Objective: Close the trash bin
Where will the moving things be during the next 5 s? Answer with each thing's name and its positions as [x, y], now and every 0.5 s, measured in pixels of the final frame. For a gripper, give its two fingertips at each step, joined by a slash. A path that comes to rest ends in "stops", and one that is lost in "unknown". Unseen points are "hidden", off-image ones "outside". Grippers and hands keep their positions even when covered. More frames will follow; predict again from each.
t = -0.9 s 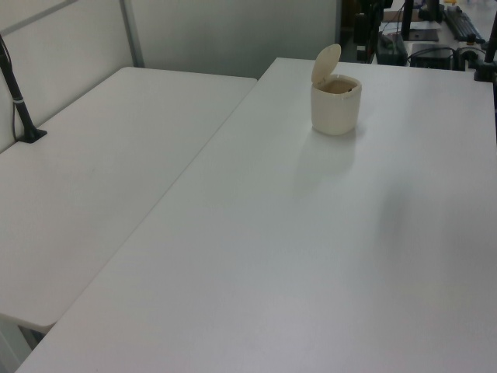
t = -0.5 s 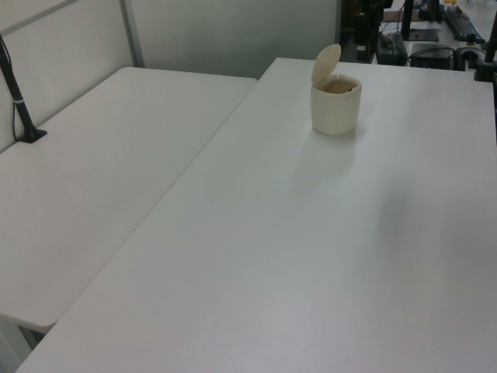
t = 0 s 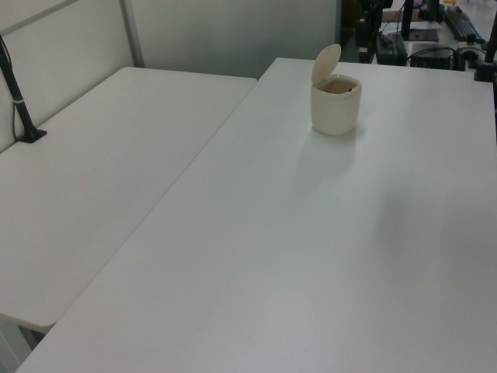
cream trash bin lid: [326, 64] [326, 64] [326, 64] [326, 64] [326, 64] [330, 66] [334, 76] [335, 85] stops
gripper: [371, 51]/[364, 62] [368, 60]/[368, 61] [355, 33]/[355, 33] [337, 24]/[337, 24] [329, 35]/[329, 35] [331, 51]/[331, 51] [347, 75]/[347, 75] [349, 86]/[348, 86] [344, 81]/[343, 81] [349, 71]/[349, 72] [361, 60]/[357, 67]

